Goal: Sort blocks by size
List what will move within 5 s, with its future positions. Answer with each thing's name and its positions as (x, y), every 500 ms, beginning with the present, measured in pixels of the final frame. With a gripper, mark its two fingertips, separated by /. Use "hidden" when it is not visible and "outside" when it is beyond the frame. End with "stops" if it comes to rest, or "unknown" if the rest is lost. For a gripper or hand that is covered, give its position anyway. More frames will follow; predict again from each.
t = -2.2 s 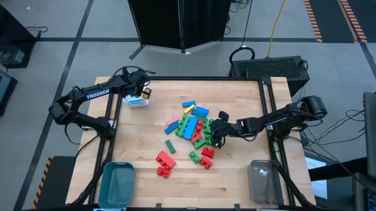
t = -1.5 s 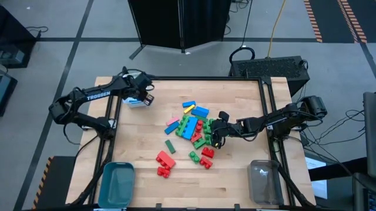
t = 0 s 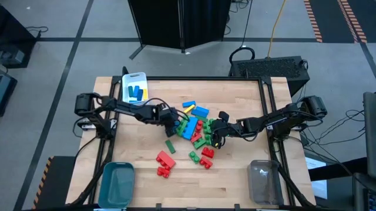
robot's left gripper: (172, 119)/(174, 123) (170, 114)/(172, 118) (162, 111)/(164, 115) (161, 110)/(164, 113) (167, 114)/(169, 118) (165, 111)/(167, 116) (171, 116)/(172, 121) (161, 109)/(164, 113) (160, 108)/(166, 113) (160, 111)/(166, 116) (163, 112)/(164, 114)

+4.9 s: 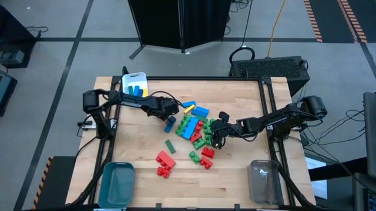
robot's left gripper: (162, 113)/(164, 114) (159, 103)/(161, 105) (150, 85)/(152, 87) (138, 86)/(141, 87) (138, 90)/(141, 92) (139, 90)/(144, 93) (158, 88)/(162, 92) (179, 97)/(181, 102) (183, 100)/(185, 105) stops

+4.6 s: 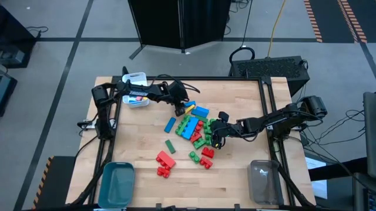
robot's left gripper: (183, 100)/(185, 106) (184, 103)/(186, 108) (184, 105)/(185, 110) (185, 105)/(185, 107) (175, 100)/(176, 102) (155, 91)/(157, 93) (140, 92)/(142, 94) (134, 93)/(138, 95) (134, 93)/(139, 96) (145, 102)/(150, 105) (160, 119)/(164, 122)

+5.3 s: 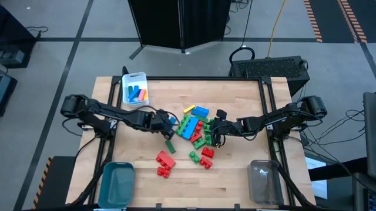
blue flat block: (170, 125) (170, 125) (170, 125) (170, 125) (170, 125) (166, 119) (152, 109) (136, 99) hidden hidden hidden
robot's left gripper: (165, 124)/(169, 127) (167, 123)/(171, 126) (167, 122)/(172, 126) (166, 123)/(172, 128) (167, 124)/(170, 127) (164, 121)/(168, 123) (151, 102)/(155, 104) (139, 89)/(143, 91) (134, 92)/(138, 93) (133, 93)/(139, 95) (143, 97)/(148, 102)

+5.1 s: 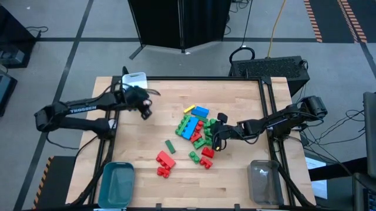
green flat block: (170, 147) (170, 147) (170, 147) (172, 147) (174, 148) (175, 148) (175, 145) (172, 135) hidden hidden hidden
large green studded brick: (183, 125) (183, 125) (183, 125) (183, 125) (183, 125) (183, 125) (183, 125) (183, 123) (184, 118) stops
robot's left gripper: (146, 100)/(150, 106) (161, 117)/(161, 125) (171, 132)/(169, 140) (172, 139)/(169, 146) (173, 141)/(169, 148) (175, 142)/(171, 149) (176, 142)/(174, 147) (172, 133)/(172, 137) (160, 110)/(162, 113) (145, 92)/(148, 94) (134, 86)/(138, 87)

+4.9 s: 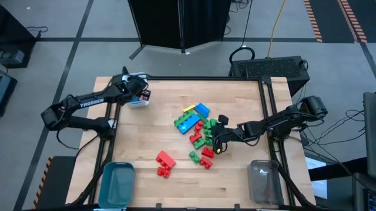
robot's left gripper: (136, 87)/(139, 88) (132, 87)/(139, 88) (145, 88)/(150, 91) (160, 90)/(164, 95) (175, 98)/(179, 103) (183, 103)/(186, 108) stops
robot's right gripper: (206, 136)/(208, 130) (206, 136)/(208, 130) (206, 136)/(208, 130) (206, 135)/(208, 129) (207, 120)/(211, 115) stops

